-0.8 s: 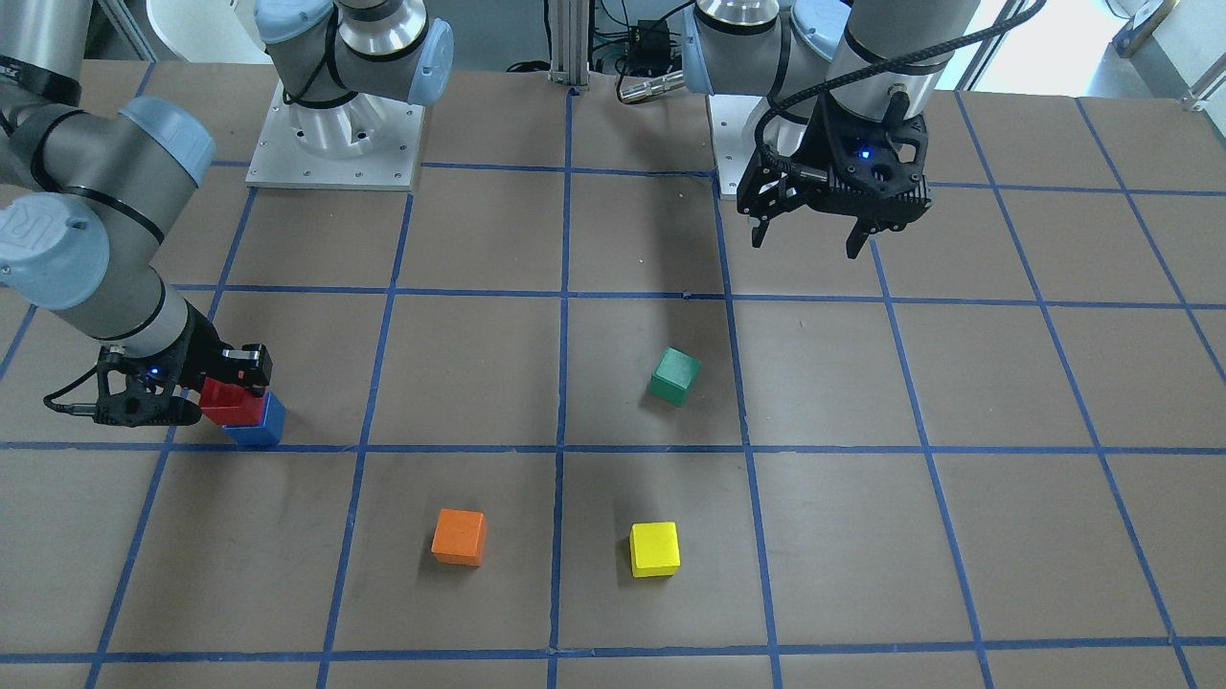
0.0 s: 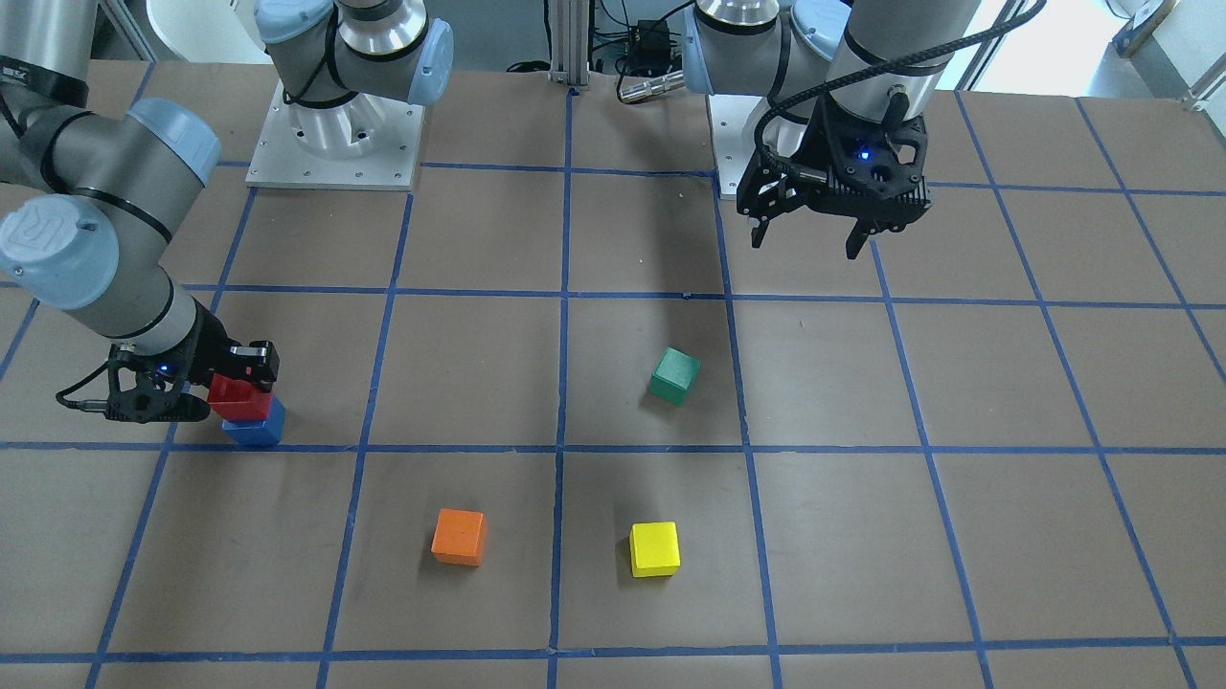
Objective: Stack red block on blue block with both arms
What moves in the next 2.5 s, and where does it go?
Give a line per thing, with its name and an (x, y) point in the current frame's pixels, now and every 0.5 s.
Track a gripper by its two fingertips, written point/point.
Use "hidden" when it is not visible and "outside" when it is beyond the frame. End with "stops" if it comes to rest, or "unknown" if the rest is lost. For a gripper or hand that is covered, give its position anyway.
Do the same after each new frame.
robot's right gripper: (266, 385)/(223, 386) (272, 386)/(199, 386) (257, 372)/(179, 367) (271, 327)/(183, 317) (332, 288)/(240, 281) (328, 266)/(235, 259)

